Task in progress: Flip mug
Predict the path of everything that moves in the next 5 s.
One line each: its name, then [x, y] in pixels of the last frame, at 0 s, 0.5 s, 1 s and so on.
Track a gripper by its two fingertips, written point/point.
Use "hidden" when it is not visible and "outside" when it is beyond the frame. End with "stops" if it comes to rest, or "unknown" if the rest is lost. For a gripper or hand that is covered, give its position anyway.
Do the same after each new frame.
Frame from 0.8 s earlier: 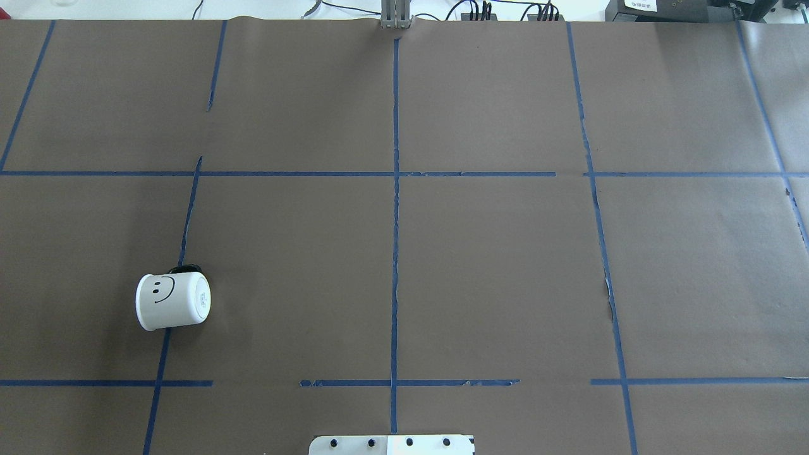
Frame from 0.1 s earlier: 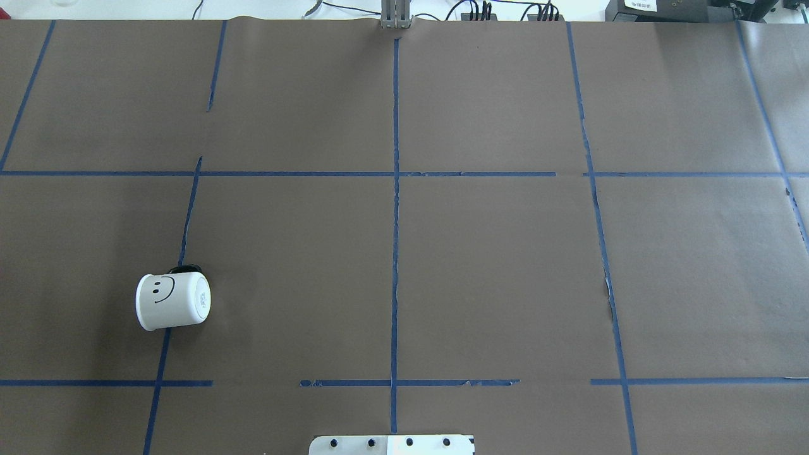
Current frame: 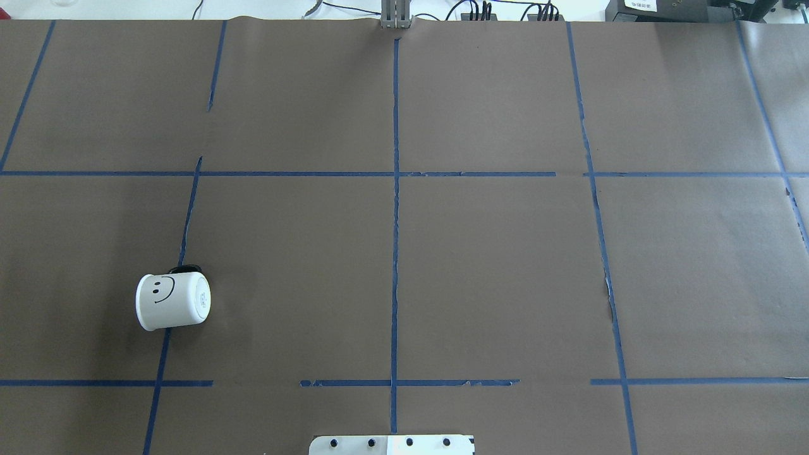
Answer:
white smiley mug with black handle: [173, 300] [173, 300] [173, 300] [173, 300] [173, 300] [180, 299] [186, 298] [194, 297] [202, 298] [221, 292] [278, 264]
robot's left gripper: outside outside [5, 220]/[50, 206] [84, 259]/[117, 235] [111, 274]/[128, 250] [140, 285]/[145, 264] [174, 287]/[177, 268] [189, 292]/[189, 286] [196, 294]/[196, 293] [214, 283]/[216, 282] [300, 241]/[303, 239]

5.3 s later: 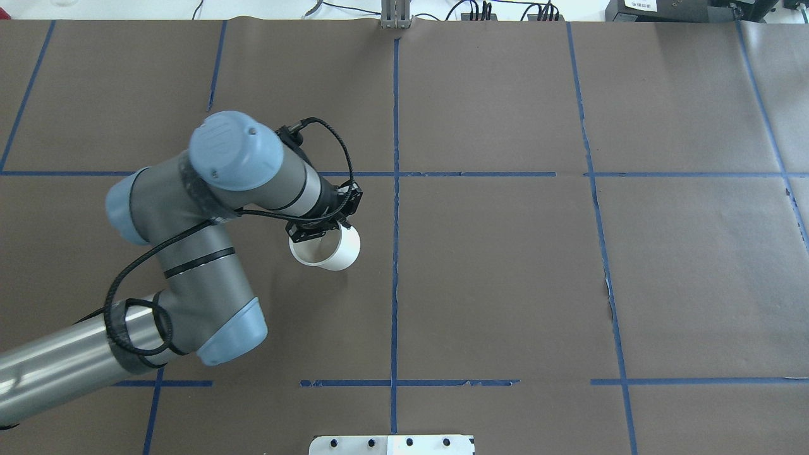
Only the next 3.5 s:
white smiley mug with black handle: [325, 244] [373, 240] [387, 255] stops
robot's left gripper: [343, 224]/[346, 222] [390, 224]/[393, 222] [401, 244]/[405, 241] [376, 244]/[416, 220] [260, 204]/[315, 191] [39, 154]/[100, 157] outside outside

